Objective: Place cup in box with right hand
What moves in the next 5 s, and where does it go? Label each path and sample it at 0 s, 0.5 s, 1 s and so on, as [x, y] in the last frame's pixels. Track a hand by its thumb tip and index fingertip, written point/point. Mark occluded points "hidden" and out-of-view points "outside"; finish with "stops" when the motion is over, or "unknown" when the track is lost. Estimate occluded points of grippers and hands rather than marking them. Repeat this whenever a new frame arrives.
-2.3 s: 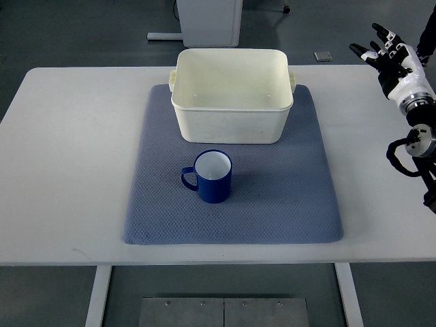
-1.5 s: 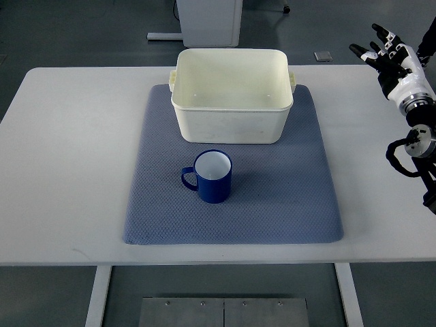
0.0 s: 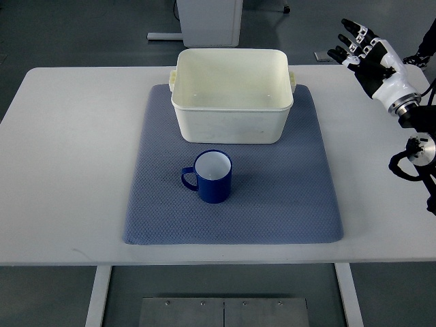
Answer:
blue enamel cup: [211, 176] [211, 176] [211, 176] [211, 176] [211, 176] [211, 176] [211, 176] [211, 176] [211, 176] [210, 176] [226, 157]
black and white robot hand: [328, 52]/[343, 20] [292, 52]/[288, 0] [257, 104]/[245, 46] [222, 156]/[201, 91] [208, 170]/[196, 111] [208, 179]/[199, 123] [208, 185]/[200, 130] [204, 193]/[198, 139] [202, 197]/[196, 145] [199, 191]/[193, 150] [217, 171]/[207, 132]

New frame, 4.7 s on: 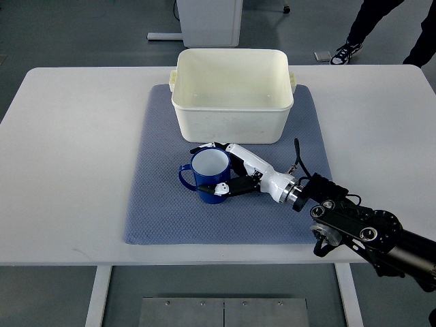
blue enamel cup: [208, 175] [238, 145] [263, 96] [260, 60] [245, 50] [240, 57] [241, 68] [241, 79] [242, 105] [243, 110] [243, 110]
black and white robot hand: [198, 187]/[191, 151] [229, 161]/[217, 120] [250, 113]/[240, 67] [246, 74]/[240, 29] [229, 59]/[230, 20] [223, 63]/[228, 28] [225, 75]/[228, 41] [226, 79]/[230, 42] [234, 77]/[239, 32] [289, 57]/[300, 15] [313, 49]/[329, 10]

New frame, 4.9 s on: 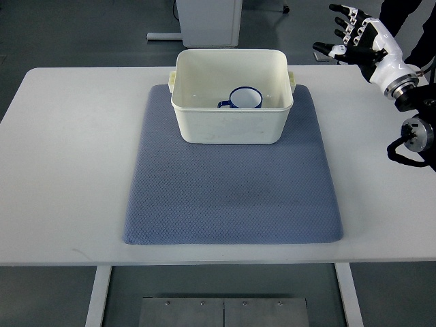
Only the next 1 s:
black and white robot hand: [313, 46]/[330, 7] [313, 62]/[328, 27] [315, 65]/[332, 37]

